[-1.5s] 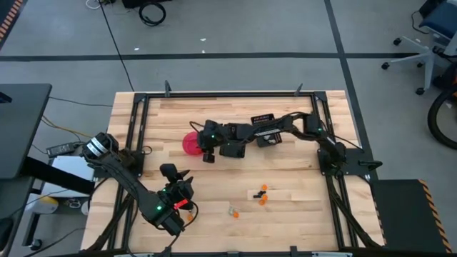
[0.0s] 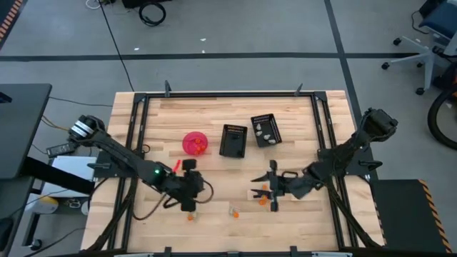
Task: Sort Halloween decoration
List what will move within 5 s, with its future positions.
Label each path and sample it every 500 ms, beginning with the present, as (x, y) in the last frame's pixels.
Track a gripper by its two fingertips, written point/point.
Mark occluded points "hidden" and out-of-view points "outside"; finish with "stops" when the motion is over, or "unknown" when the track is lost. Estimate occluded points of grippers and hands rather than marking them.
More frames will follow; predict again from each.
robot's left gripper: (205, 182)/(205, 189) (185, 184)/(187, 190) (165, 189)/(167, 194) (162, 188)/(164, 196) (161, 185)/(164, 193) (161, 184)/(165, 191) (160, 185)/(164, 191) (162, 188)/(164, 191) (177, 187)/(178, 191) (204, 181)/(205, 186) (230, 160)/(231, 164)
robot's right gripper: (251, 189)/(251, 181) (246, 192)/(247, 184) (246, 192)/(246, 184) (246, 194)/(246, 186) (246, 194)/(246, 186) (246, 195)/(246, 187) (246, 195)/(246, 187) (249, 192)/(249, 184) (255, 184)/(256, 176) (256, 183)/(257, 176) (267, 164)/(271, 158)

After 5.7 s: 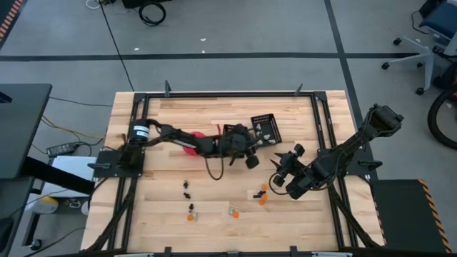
robot's left gripper: (259, 141)/(261, 145) (264, 136)/(266, 139) (263, 134)/(267, 141) (265, 148)/(266, 154) (249, 186)/(249, 193) (238, 209)/(237, 216) (236, 205)/(235, 216) (235, 206)/(233, 216) (234, 207)/(233, 216) (234, 208)/(233, 215) (235, 199)/(234, 206)
robot's right gripper: (271, 160)/(275, 154) (271, 160)/(275, 154) (271, 161)/(275, 155) (271, 164)/(275, 158) (269, 167)/(273, 161) stops

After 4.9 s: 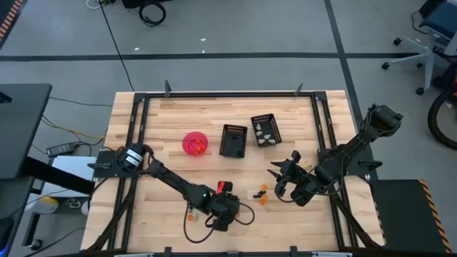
pale gray ghost figurine: hidden hidden hidden (262, 143) (262, 130) (264, 132) hidden (268, 141) stops
robot's left gripper: (234, 202)/(233, 209) (241, 190)/(241, 197) (257, 171)/(257, 178) (263, 137)/(265, 144) (262, 126)/(265, 132) (264, 128)/(268, 134) (263, 130)/(268, 138) (262, 143)/(263, 151) (237, 172)/(236, 179) (202, 185)/(204, 192) (186, 177)/(193, 185)

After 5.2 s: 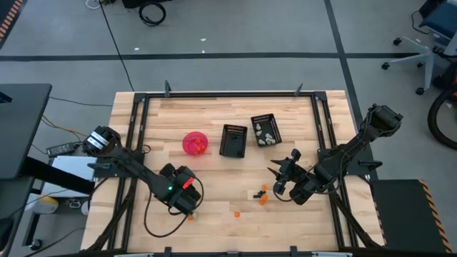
robot's left gripper: (185, 176)/(191, 183) (184, 181)/(190, 186) (190, 185)/(192, 186) (208, 176)/(209, 178) (229, 146)/(230, 147) (235, 142)/(238, 146) (232, 157)/(234, 162) (205, 198)/(205, 203) (202, 213)/(201, 222) (192, 214)/(191, 226) (187, 216)/(188, 226)

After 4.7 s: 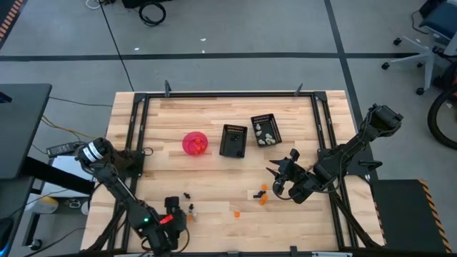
small orange pumpkin: (190, 218) (190, 218) hidden hidden hidden hidden hidden hidden (194, 140) stops
robot's left gripper: (187, 216)/(186, 228) (187, 216)/(189, 225) (191, 211)/(193, 219) (189, 214)/(190, 219) (190, 208)/(191, 213) (194, 185)/(195, 189) (199, 155)/(201, 159) (198, 140)/(199, 145) (209, 147)/(211, 154) (233, 190)/(232, 198) (240, 213)/(238, 221)

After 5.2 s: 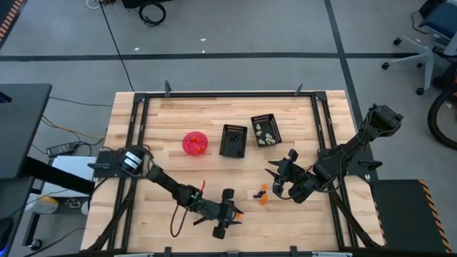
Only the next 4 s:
robot's left gripper: (243, 215)/(242, 223) (246, 212)/(244, 220) (243, 212)/(242, 219) (242, 213)/(241, 217) (233, 201)/(232, 205) (221, 183)/(221, 187) (206, 151)/(206, 155) (200, 141)/(201, 144) (203, 138)/(207, 144)

